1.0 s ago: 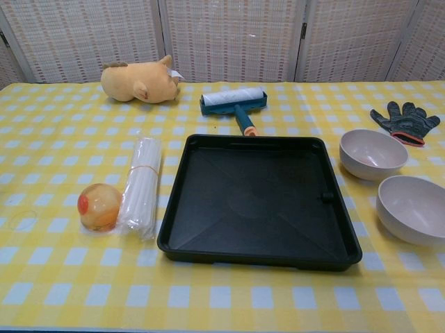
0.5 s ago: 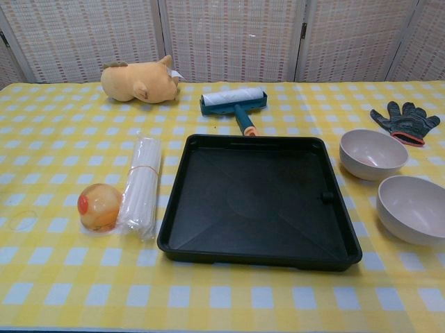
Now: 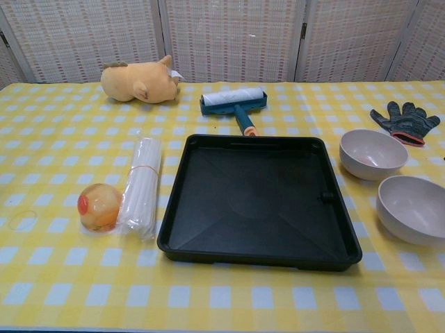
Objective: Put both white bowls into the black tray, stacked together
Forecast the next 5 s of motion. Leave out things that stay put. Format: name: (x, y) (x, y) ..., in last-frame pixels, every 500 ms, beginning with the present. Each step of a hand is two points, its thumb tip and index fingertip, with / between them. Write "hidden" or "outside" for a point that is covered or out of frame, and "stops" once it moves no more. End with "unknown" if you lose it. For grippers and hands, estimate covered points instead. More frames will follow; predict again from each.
white bowl: (415, 210) (413, 209) (399, 190) (357, 168) (298, 173) (275, 175) stops
white bowl: (373, 155) (373, 155) (373, 155) (373, 155) (373, 155) (373, 155) (373, 155) (373, 155) (373, 155) (356, 142) (309, 128)
right robot hand: outside (444, 241)/(441, 224) (429, 220)/(429, 214) (383, 197)/(380, 189) (324, 195)/(312, 183) (318, 189)/(282, 134) (386, 171)/(355, 122) (406, 180)/(387, 160) (384, 178)/(382, 167) (376, 164)/(376, 155) (326, 154)/(326, 144)

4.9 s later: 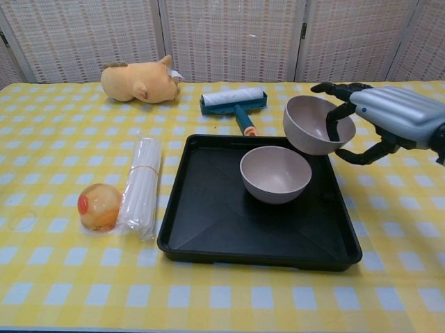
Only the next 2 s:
white bowl: (318, 126) (278, 142) (275, 167) stops
right robot hand: (335, 151)/(335, 142) (300, 164)/(296, 153) (303, 178)/(284, 159) outside outside

